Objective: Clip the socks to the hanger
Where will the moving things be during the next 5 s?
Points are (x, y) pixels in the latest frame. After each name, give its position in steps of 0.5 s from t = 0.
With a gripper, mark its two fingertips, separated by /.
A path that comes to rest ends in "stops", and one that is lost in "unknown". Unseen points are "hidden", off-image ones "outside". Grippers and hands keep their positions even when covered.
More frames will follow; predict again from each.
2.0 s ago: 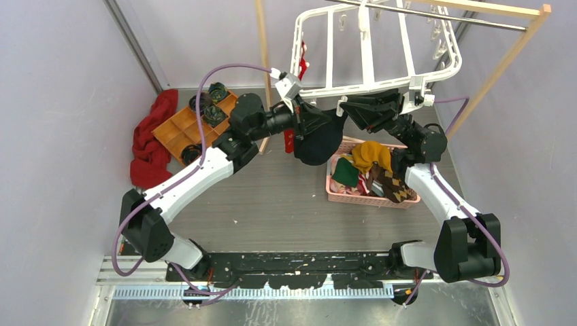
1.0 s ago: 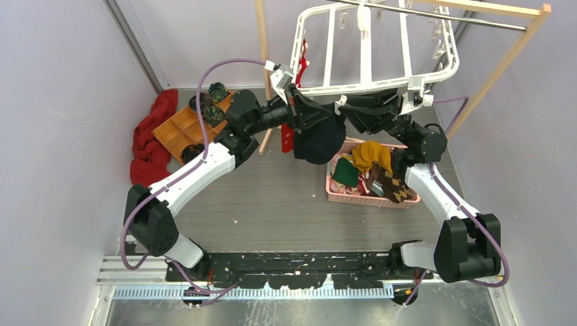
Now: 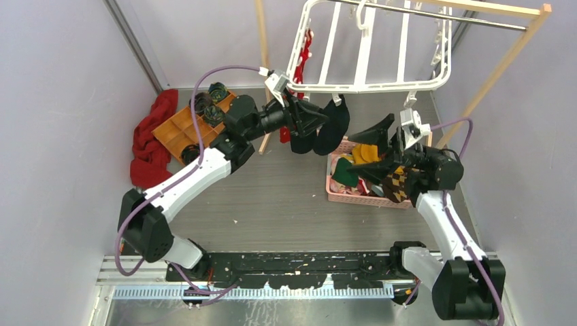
dark navy sock: (332, 127) (321, 133) (328, 128) (337, 125) (342, 128) (348, 132) (356, 131) (364, 129) (369, 127) stops
dark navy sock: (304, 129) (301, 126) (301, 125) (305, 127) (310, 132) (316, 138) (326, 141) (336, 144) (344, 146) stops
mustard yellow sock with striped cuff: (376, 157) (376, 157) (376, 157) (376, 157) (376, 157) (376, 157) (381, 157) (387, 158) (374, 165) (368, 168) (365, 169)
red Christmas sock: (289, 108) (291, 107) (291, 107) (292, 111) (295, 117) (299, 123) (303, 127) (308, 131) (314, 134) stops
red Christmas sock: (302, 66) (304, 69) (303, 69) (301, 71) (299, 78) (297, 86) (293, 88) (288, 88) stops
robot's left gripper: (319, 108)/(328, 116) (290, 121)/(302, 132) (268, 152)/(283, 163) (262, 165)/(277, 167) (263, 173)/(276, 171) (259, 174)/(272, 172) (261, 175)/(273, 173) (268, 171)/(277, 174) (305, 185)/(312, 205) (336, 193)/(349, 217) (347, 175)/(366, 195)
robot's right gripper: (348, 166)/(349, 137) (357, 189)/(360, 166) (361, 165)/(365, 157) (376, 176)/(399, 170) (389, 173)/(403, 169) (386, 162)/(394, 161) (388, 165)/(388, 164) (396, 149)/(396, 149) (384, 157)/(384, 157) (374, 161)/(374, 161) (374, 157)/(374, 157)

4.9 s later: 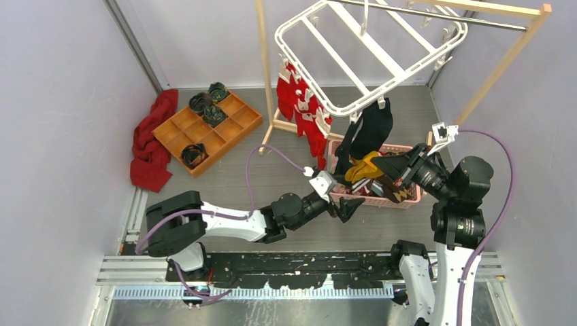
dark navy sock: (372, 128) (365, 129) (360, 131) (353, 131) (349, 131) (349, 131) (349, 131) (351, 131) (354, 131) (359, 130) (363, 129)
dark navy sock: (347, 147) (338, 144) (330, 141) (322, 139) (317, 138) (317, 138) (317, 138) (319, 138) (324, 140) (329, 141) (334, 143)
mustard yellow sock with striped cuff: (365, 169) (366, 170) (366, 173) (348, 178) (338, 183) (337, 188) (336, 194) (336, 200) (332, 207) (330, 214) (331, 216)
red Christmas sock: (315, 132) (309, 129) (305, 128) (301, 125) (299, 123) (299, 123) (299, 123) (300, 124) (302, 126) (305, 129) (307, 130)
robot's left gripper: (346, 177)/(365, 198) (356, 181)/(359, 184) (356, 187)/(356, 188) (341, 182)/(342, 182) (327, 190)/(327, 189) (331, 199)/(331, 199) (334, 195)/(335, 194) (335, 194)/(335, 193) (312, 201)/(314, 200) (318, 201)/(321, 227) (325, 192)/(329, 215)
robot's right gripper: (374, 157)/(374, 157) (373, 156)/(374, 156) (373, 156)/(373, 156) (365, 163)/(380, 155) (359, 196)/(368, 173) (348, 215)/(350, 197) (340, 212)/(344, 189) (340, 199)/(340, 197) (342, 207)/(342, 205) (339, 212)/(339, 211) (338, 212)/(338, 210)

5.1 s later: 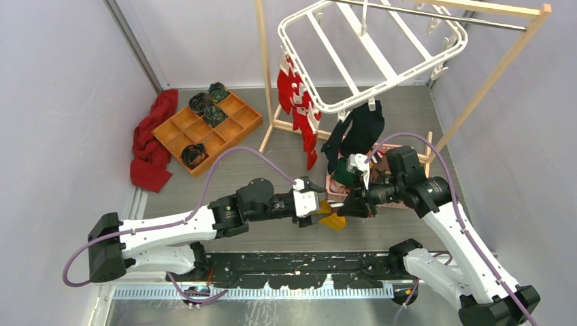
mustard yellow sock with striped cuff: (332, 216) (332, 217) (331, 217) (326, 220) (311, 204) (325, 209) (323, 205) (329, 204) (323, 214) (323, 207) (323, 206)
robot's left gripper: (327, 192)/(331, 213) (335, 197)/(337, 211) (339, 204)/(339, 205) (327, 197)/(328, 198) (322, 190)/(323, 191) (328, 183)/(329, 183) (332, 183)/(332, 183) (317, 179)/(324, 178) (312, 180)/(318, 202) (326, 188)/(328, 198) (328, 190)/(328, 191)
robot's right gripper: (338, 212)/(338, 211) (337, 212)/(337, 210) (337, 212)/(338, 211) (342, 223)/(344, 199) (344, 214)/(347, 184) (339, 202)/(343, 175) (336, 189)/(338, 178) (337, 187)/(337, 186) (332, 193)/(332, 192) (331, 193)/(331, 192) (334, 184)/(337, 174)

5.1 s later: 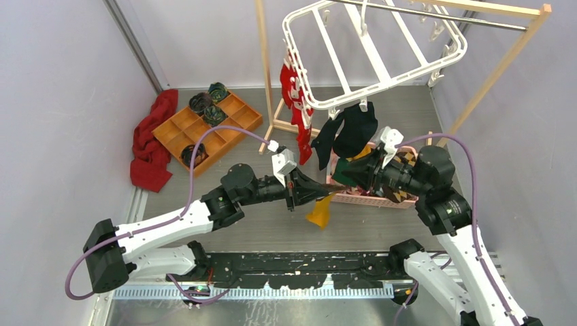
dark navy sock: (356, 130) (357, 130) (357, 130) (358, 130) (354, 128) (326, 118) (298, 108) (308, 108) (317, 126) (336, 128) (360, 125)
dark navy sock: (325, 140) (326, 140) (327, 140) (328, 135) (321, 123) (301, 107) (281, 91) (278, 95) (302, 116) (311, 130) (339, 146)
mustard yellow sock with striped cuff: (323, 206) (326, 209) (336, 200) (341, 180) (319, 155) (299, 131) (278, 107) (268, 121) (264, 151) (304, 164) (364, 170)
red Christmas sock: (303, 127) (303, 127) (303, 127) (303, 127) (302, 121) (313, 98) (324, 75) (304, 77) (288, 105) (294, 109) (306, 126)
red Christmas sock: (291, 87) (291, 87) (291, 87) (291, 87) (296, 84) (323, 75) (349, 66) (333, 58) (313, 70) (296, 72) (291, 89)
robot's left gripper: (328, 190)/(328, 191) (331, 190)/(331, 191) (340, 184)/(340, 185) (343, 150)/(343, 151) (308, 116)/(308, 117) (283, 93)/(284, 93) (278, 81)/(278, 81) (260, 94)/(261, 94) (257, 123)/(258, 123) (317, 149)/(317, 150) (367, 135)/(367, 136)
robot's right gripper: (342, 171)/(346, 164) (377, 147)/(384, 143) (403, 119)/(413, 116) (407, 115)/(425, 107) (402, 128)/(421, 118) (399, 141)/(418, 128) (389, 170)/(405, 150) (378, 165)/(391, 145) (367, 141)/(384, 123) (362, 145)/(378, 130) (392, 142)/(417, 135)

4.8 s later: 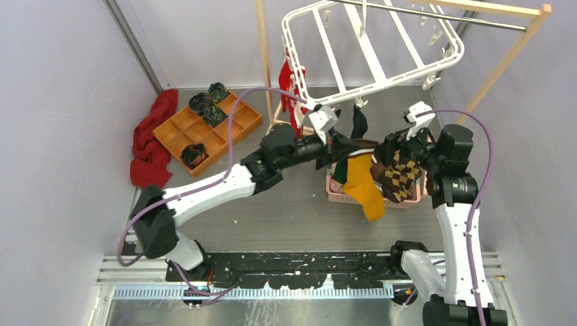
dark navy sock: (356, 126) (350, 121) (314, 111) (305, 105) (305, 101) (302, 103) (300, 105) stops
dark navy sock: (338, 144) (329, 141) (297, 123) (287, 96) stops
mustard yellow sock with striped cuff: (363, 183) (353, 154) (319, 133) (303, 131) (323, 146) (325, 137) (325, 125) (325, 113) stops
red Christmas sock: (298, 116) (304, 122) (284, 86) (316, 71) (318, 62) stops
red Christmas sock: (288, 85) (293, 84) (296, 61) (333, 59) (346, 50) (345, 51) (342, 52) (339, 53) stops
robot's left gripper: (359, 144)/(359, 145) (360, 117)/(361, 118) (314, 102)/(315, 102) (305, 107)/(306, 107) (332, 110)/(332, 110) (328, 83)/(328, 83) stops
robot's right gripper: (374, 145)/(395, 133) (398, 142)/(423, 137) (392, 141)/(416, 131) (373, 173)/(388, 152) (371, 153)/(387, 134) (371, 150)/(391, 123) (359, 164)/(369, 129) (351, 152)/(364, 118) (347, 136)/(366, 107) (336, 129)/(358, 103) (334, 117)/(356, 95)

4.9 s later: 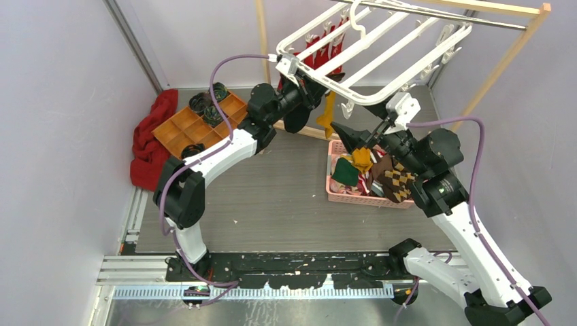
mustard yellow sock with striped cuff: (327, 112) (327, 112) (327, 112) (328, 113) (329, 113) (329, 133) (332, 146) (333, 149) (332, 153) (331, 157) (330, 159)
robot's left gripper: (330, 80)/(331, 81) (330, 81)/(331, 81) (331, 81)/(332, 81) (331, 81)/(332, 81) (332, 81)/(332, 81) (332, 108)/(333, 109) (337, 122)/(338, 123) (339, 118)/(339, 119) (336, 124)/(336, 125) (335, 126)/(335, 126) (334, 130)/(334, 130)
robot's right gripper: (332, 121)/(356, 97) (334, 112)/(355, 93) (332, 108)/(352, 92) (336, 103)/(351, 91) (341, 98)/(346, 94) (340, 100)/(345, 96) (340, 102)/(345, 99) stops

